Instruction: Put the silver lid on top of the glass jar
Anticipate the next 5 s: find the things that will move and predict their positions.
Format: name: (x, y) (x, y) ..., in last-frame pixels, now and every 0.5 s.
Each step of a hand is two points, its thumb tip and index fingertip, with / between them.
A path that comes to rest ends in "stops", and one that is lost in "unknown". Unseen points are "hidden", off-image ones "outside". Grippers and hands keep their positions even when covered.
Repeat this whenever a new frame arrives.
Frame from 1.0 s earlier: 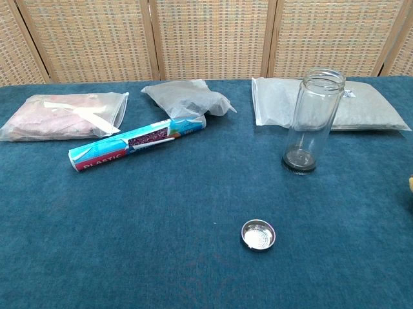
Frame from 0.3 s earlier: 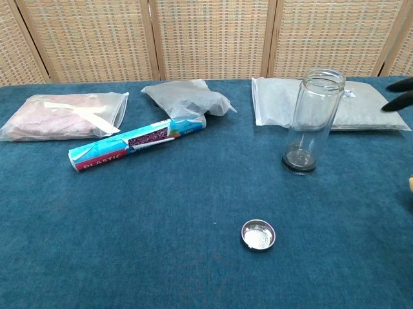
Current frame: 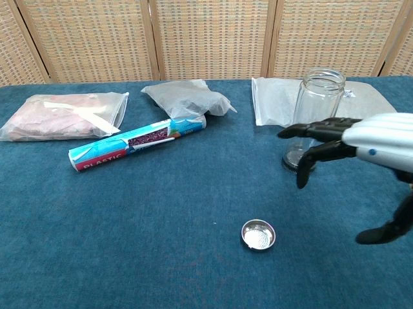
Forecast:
silver strainer lid: (258, 235) (258, 235) (258, 235) (258, 235) (258, 235) (254, 234) (248, 191) (282, 62) (323, 42) (323, 61) (321, 70)
five-fingered robot hand: (358, 239)/(301, 187) (281, 229)/(256, 208) (261, 238)/(247, 222) (257, 238)/(246, 227) (256, 237)/(251, 229) (252, 233)/(251, 227) (247, 184)/(248, 179) (282, 50)/(283, 45) (322, 29)/(324, 24) (322, 49)/(324, 44) (320, 59)/(321, 54)

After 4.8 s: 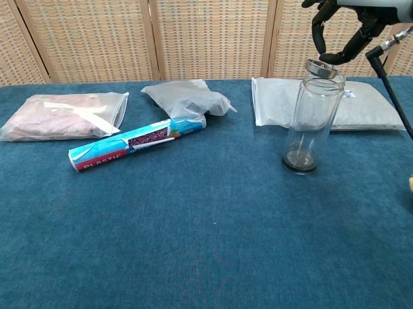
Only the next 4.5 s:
silver strainer lid: (321, 69) (321, 73) (321, 71) (323, 81) (323, 84) stops
five-fingered robot hand: (321, 57)/(322, 52) (318, 62)/(319, 57) (321, 59)/(322, 53) (329, 67)/(318, 15) (338, 62)/(316, 24) (341, 70)/(315, 55) (338, 84)/(313, 72) (335, 93)/(313, 79) (334, 83)/(310, 71) (374, 76)/(377, 14)

